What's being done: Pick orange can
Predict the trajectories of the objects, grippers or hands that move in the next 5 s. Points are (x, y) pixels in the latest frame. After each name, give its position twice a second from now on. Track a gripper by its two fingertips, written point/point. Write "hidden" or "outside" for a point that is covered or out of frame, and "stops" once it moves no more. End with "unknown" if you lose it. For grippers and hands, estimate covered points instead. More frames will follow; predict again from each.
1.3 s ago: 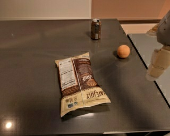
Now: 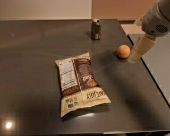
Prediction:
robot gripper: (131, 61)/(135, 23) (118, 49)/(125, 17) (107, 41)/(117, 14) (102, 35)/(114, 13) (96, 31)/(112, 13) (93, 30)/(109, 14) (90, 31)/(105, 17) (90, 32)/(105, 18) (89, 31)/(104, 18) (91, 28)/(99, 20) (91, 25)/(98, 19)

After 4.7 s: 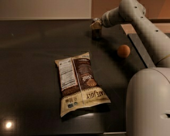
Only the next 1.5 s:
orange soda can: (97, 29) (97, 26) (98, 23) (98, 21)
robot gripper: (91, 27)/(97, 21) (92, 24)/(98, 18) (92, 21)/(98, 15) (92, 19)/(99, 13)

